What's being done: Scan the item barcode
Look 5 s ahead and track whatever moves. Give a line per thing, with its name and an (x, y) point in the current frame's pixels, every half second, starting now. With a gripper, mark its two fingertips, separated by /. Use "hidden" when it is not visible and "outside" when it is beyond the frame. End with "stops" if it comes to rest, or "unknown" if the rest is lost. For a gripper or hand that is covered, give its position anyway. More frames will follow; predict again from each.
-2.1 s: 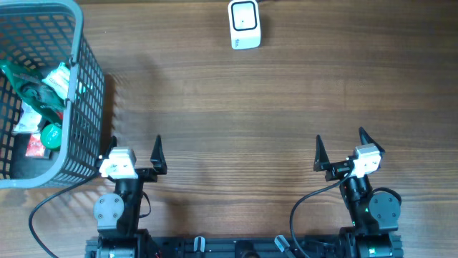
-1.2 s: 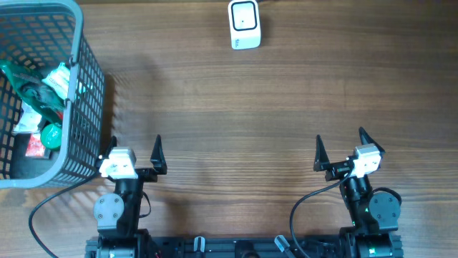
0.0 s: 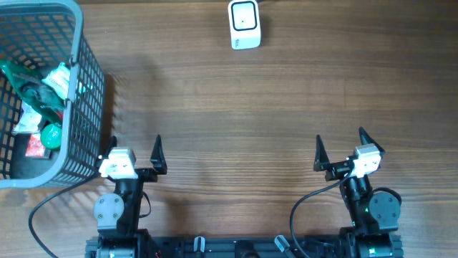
green 3M gloves pouch: (33, 92) (33, 92) (33, 92) (33, 92) (33, 92) (33, 91) (38, 85) (54, 59) (209, 87) (258, 123) (240, 104)
white packet: (30, 117) (30, 117) (30, 117) (30, 117) (30, 117) (31, 118) (37, 120) (40, 115) stops
robot's left gripper: (117, 137)/(156, 136) (124, 136)/(162, 138) (133, 101)/(172, 112) (76, 65)/(122, 56) outside (20, 110)/(36, 77) (59, 89)/(59, 88) outside (241, 85)/(241, 85) (271, 129)/(281, 134) (238, 58)/(265, 70)

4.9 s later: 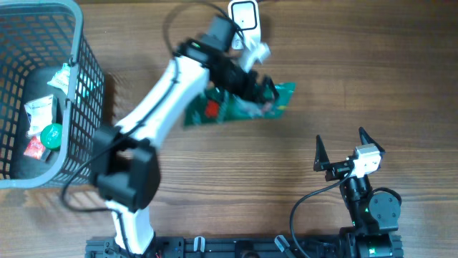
green 3M gloves pouch: (240, 104) (240, 106) (266, 128) (264, 134) (258, 140) stops
robot's left gripper: (253, 86)/(277, 97) (253, 72)/(256, 73) (284, 93)/(284, 93) (250, 110)/(277, 96) (230, 100)/(259, 86) (221, 79)/(253, 89) (151, 35)/(197, 49) (30, 119)/(41, 76) (58, 144)/(62, 108) (49, 154)/(55, 120) (65, 162)/(69, 133)

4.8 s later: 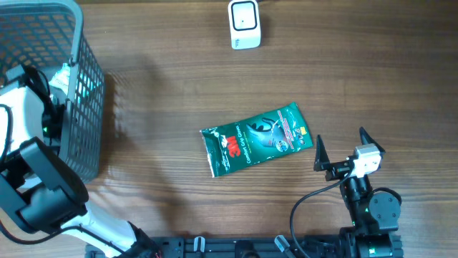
small jar with green lid: hidden hidden (21, 77) (101, 69) hidden hidden hidden hidden (253, 100) stops
robot's left gripper: (61, 160)/(65, 128) (67, 158)/(70, 139) (26, 109)/(28, 83) (85, 76)/(96, 50) (211, 83)/(229, 72) (235, 97)/(254, 95) (251, 92)/(259, 109) (251, 81)/(246, 111) (272, 85)/(263, 118) (214, 5)/(227, 53) (3, 32)/outside

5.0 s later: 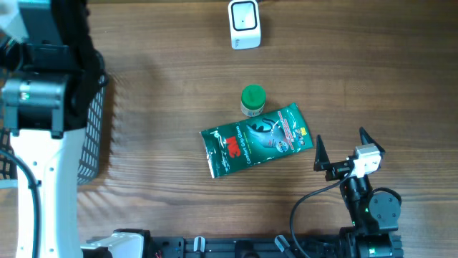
light teal packet: hidden hidden (69, 80) (60, 74) (34, 53) (44, 30) (179, 55) (202, 124) (202, 140) stops
robot's left gripper: (3, 32)/outside outside/(7, 43) (65, 109)/(71, 76) (85, 104)/(92, 82) (58, 105)/(58, 104) (58, 41)/(59, 39) (204, 69)/(205, 69) (210, 124)/(219, 111) (215, 129)/(237, 105) (105, 44)/(148, 16) (13, 120)/outside

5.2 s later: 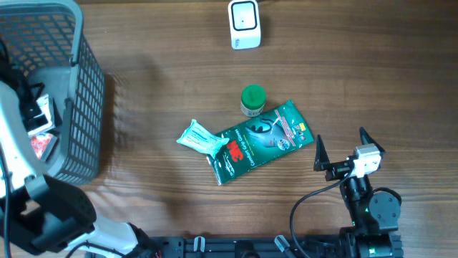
white packet: (39, 115) hidden hidden hidden (47, 108) (20, 72) (47, 55) (136, 81) (225, 107) stops
robot's left gripper: (31, 124)/(12, 87) (63, 135)/(48, 103) (64, 138)/(48, 107) (55, 132)/(39, 105) (47, 125)/(47, 125) (12, 97)/(12, 97) (73, 51)/(73, 51) (193, 85)/(193, 85) (204, 108)/(227, 91) (66, 82)/(94, 46) outside

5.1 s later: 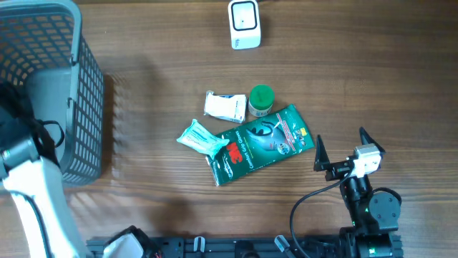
small red and white pack: hidden hidden hidden hidden hidden (56, 51) (226, 66) (295, 107) (300, 117) (303, 121) (303, 121)
robot's left gripper: (12, 137)/(3, 96) (54, 150)/(43, 116) (48, 164)/(32, 132) (46, 154)/(40, 141) (50, 132)/(48, 127) (47, 52)/(46, 48) (243, 72)/(246, 70) (289, 114)/(295, 114) (268, 79)/(299, 83) outside outside
robot's right gripper: (318, 136)/(358, 128) (318, 136)/(358, 128) (318, 136)/(358, 128) (318, 136)/(358, 128) (318, 136)/(358, 128) (318, 136)/(358, 128) (318, 136)/(358, 128) (318, 136)/(358, 128) (318, 136)/(358, 128) (318, 136)/(358, 128) (308, 142)/(340, 130)

